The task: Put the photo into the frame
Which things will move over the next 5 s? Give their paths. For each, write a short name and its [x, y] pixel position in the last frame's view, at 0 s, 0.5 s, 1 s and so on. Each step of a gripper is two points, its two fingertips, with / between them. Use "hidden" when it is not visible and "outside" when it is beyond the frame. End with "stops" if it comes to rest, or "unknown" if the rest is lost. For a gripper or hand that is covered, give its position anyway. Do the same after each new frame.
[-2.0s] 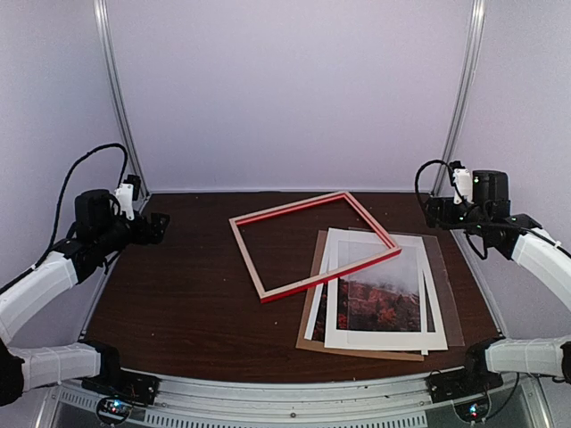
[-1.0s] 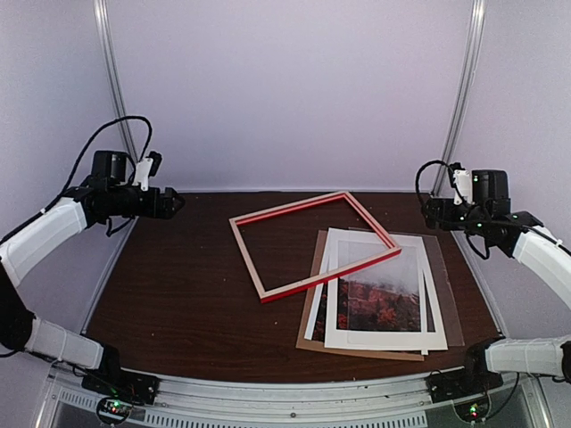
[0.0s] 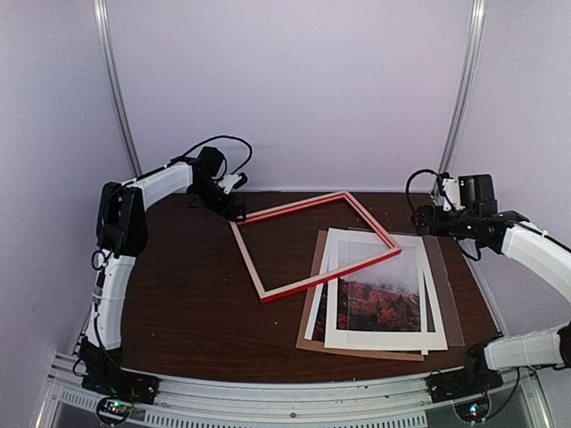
red wooden picture frame: [311, 238] [311, 238] [298, 252] [281, 262] [269, 268] [267, 269] [266, 270] [258, 273] [239, 276] [233, 277] [231, 277]
robot's left gripper: [226, 212]/[246, 221] [232, 221]/[245, 230] [220, 233]/[229, 238] [186, 258]/[198, 262] [166, 267]/[190, 273] [199, 240]/[222, 248] [209, 249]/[220, 254] [197, 269]/[203, 271] [171, 286]/[178, 288] [151, 278]/[172, 282] [171, 258]/[198, 256]
robot's right gripper: [411, 218]/[441, 220] [407, 226]/[437, 228] [404, 230]/[433, 232] [405, 232]/[434, 234] [402, 236]/[431, 238] [403, 232]/[433, 234] [404, 234]/[433, 236] [404, 237]/[433, 238] [404, 244]/[434, 246] [433, 262]/[464, 268] [433, 271]/[459, 283]

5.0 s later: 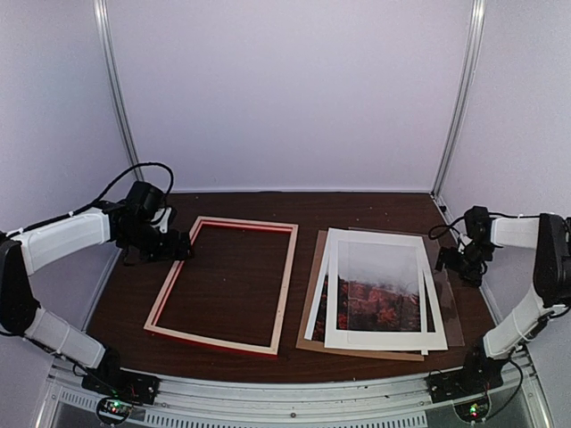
clear plastic sheet: [399, 284] [394, 284] [380, 281] [378, 281] [377, 280] [377, 278] [377, 275] [379, 273] [381, 272] [387, 258] [372, 231]
white mat border: [381, 287] [381, 287] [376, 287] [375, 287] [372, 286] [371, 284] [371, 284] [370, 284] [371, 283] [378, 277] [367, 255]
robot's left gripper: [167, 258]/[195, 256] [239, 264]/[266, 268] [316, 284]/[341, 290] [316, 293]/[339, 297] [316, 295]/[337, 298] [316, 295]/[337, 298] [316, 294]/[337, 298] [315, 295]/[336, 298] [315, 295]/[336, 298] [291, 266]/[318, 270] [178, 244]/[206, 239]
robot's right gripper: [434, 271]/[461, 283] [424, 266]/[444, 281] [420, 277]/[436, 292] [419, 277]/[433, 290] [419, 277]/[429, 288] [422, 270]/[430, 278] [424, 261]/[428, 266] [415, 261]/[419, 266] [418, 265]/[419, 265] [420, 248]/[420, 248] [415, 206]/[415, 206]

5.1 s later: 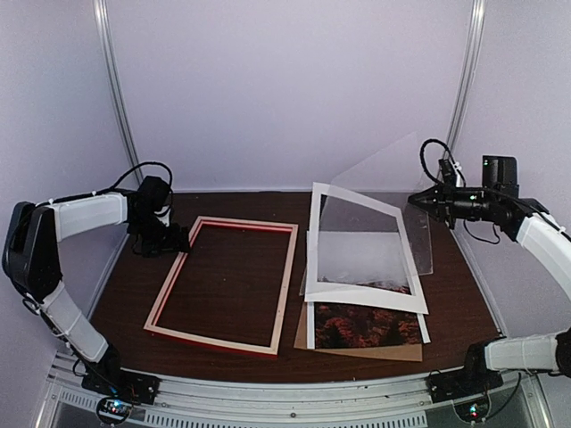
clear plastic sheet: [368, 225] [379, 241] [390, 267] [392, 271] [392, 273] [394, 271] [402, 263] [410, 255] [395, 233] [361, 228] [355, 227]
white mat border: [364, 250] [373, 264] [387, 286] [381, 289] [380, 290] [379, 288] [379, 286] stops
robot's left gripper: [162, 255]/[191, 251] [156, 263]/[184, 262] [185, 256]/[211, 254] [290, 256]/[313, 257] [338, 284]/[359, 285] [338, 288]/[358, 288] [338, 288]/[357, 288] [332, 281]/[353, 283] [223, 208]/[249, 203] [162, 258]/[186, 253] [163, 277]/[182, 275]
robot's right gripper: [409, 200]/[409, 200] [416, 216]/[416, 216] [426, 243]/[426, 243] [426, 250]/[426, 250] [426, 253]/[426, 253] [428, 253]/[428, 253] [435, 243]/[435, 243] [437, 228]/[437, 228] [425, 203]/[425, 203] [390, 193]/[390, 193] [384, 193]/[384, 193]

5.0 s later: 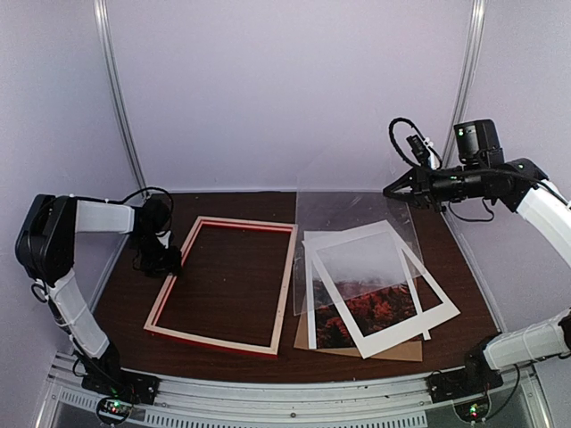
red wooden picture frame: [231, 277] [244, 283] [255, 288] stops
clear plastic sheet: [354, 226] [346, 227] [326, 232] [258, 254] [243, 274] [240, 285] [247, 285] stops
white mat border: [379, 283] [387, 281] [393, 280] stops
red forest photo: [360, 285] [368, 284] [375, 283] stops
brown backing board: [361, 291] [368, 290] [373, 290] stops
robot's left gripper: [164, 277]/[182, 275] [177, 291]/[194, 288] [186, 298]/[206, 295] [141, 255]/[171, 246] [124, 244]/[156, 236] [134, 260]/[164, 251] [140, 262]/[169, 254] [144, 263]/[174, 255] stops
robot's right gripper: [384, 193]/[384, 193] [380, 196]/[380, 196] [362, 201]/[362, 201] [286, 219]/[286, 219] [266, 247]/[266, 247] [278, 275]/[278, 275] [286, 276]/[286, 276] stops

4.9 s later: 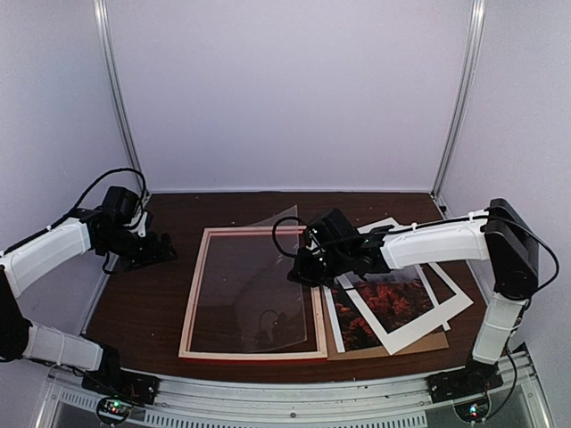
clear plastic sheet: [250, 285] [251, 285] [253, 285] [252, 285] [250, 284] [246, 279] [244, 278] [241, 275] [239, 270] [226, 261] [226, 275]
robot's left gripper: [148, 264]/[177, 257] [149, 265]/[178, 257] [149, 265]/[179, 257] [150, 265]/[179, 258] [155, 269]/[184, 263] [155, 269]/[184, 263] [155, 269]/[184, 263] [154, 269]/[184, 264] [145, 266]/[176, 261] [122, 257]/[153, 249] [113, 255]/[145, 247]
robot's right gripper: [290, 277]/[290, 277] [291, 277]/[291, 277] [295, 277]/[295, 277] [294, 276]/[294, 276] [288, 274]/[288, 274] [282, 265]/[282, 265] [279, 264]/[279, 264] [275, 261]/[275, 261] [265, 243]/[265, 243] [245, 221]/[245, 221] [252, 250]/[252, 250]

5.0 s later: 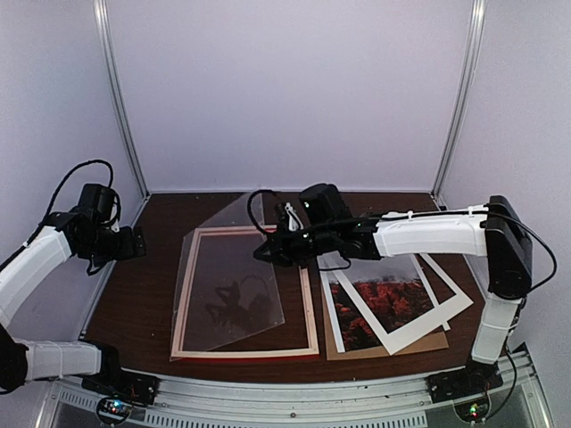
clear plastic sheet: [226, 276] [238, 282] [241, 284] [244, 284] [245, 285] [245, 285] [244, 284] [238, 271] [231, 259] [227, 265] [225, 268]
robot's left gripper: [113, 255]/[145, 247] [121, 259]/[152, 251] [127, 261]/[157, 253] [132, 261]/[162, 252] [133, 261]/[162, 252] [133, 261]/[162, 252] [135, 262]/[164, 253] [137, 266]/[166, 257] [128, 262]/[158, 254] [121, 261]/[152, 252] [134, 267]/[163, 257]
robot's right gripper: [256, 254]/[256, 254] [275, 270]/[275, 270] [280, 272]/[280, 272] [283, 274]/[283, 274] [285, 275]/[285, 275] [287, 277]/[287, 277] [287, 277]/[287, 277] [268, 251]/[268, 251] [247, 228]/[247, 228] [241, 236]/[241, 236] [247, 238]/[247, 238]

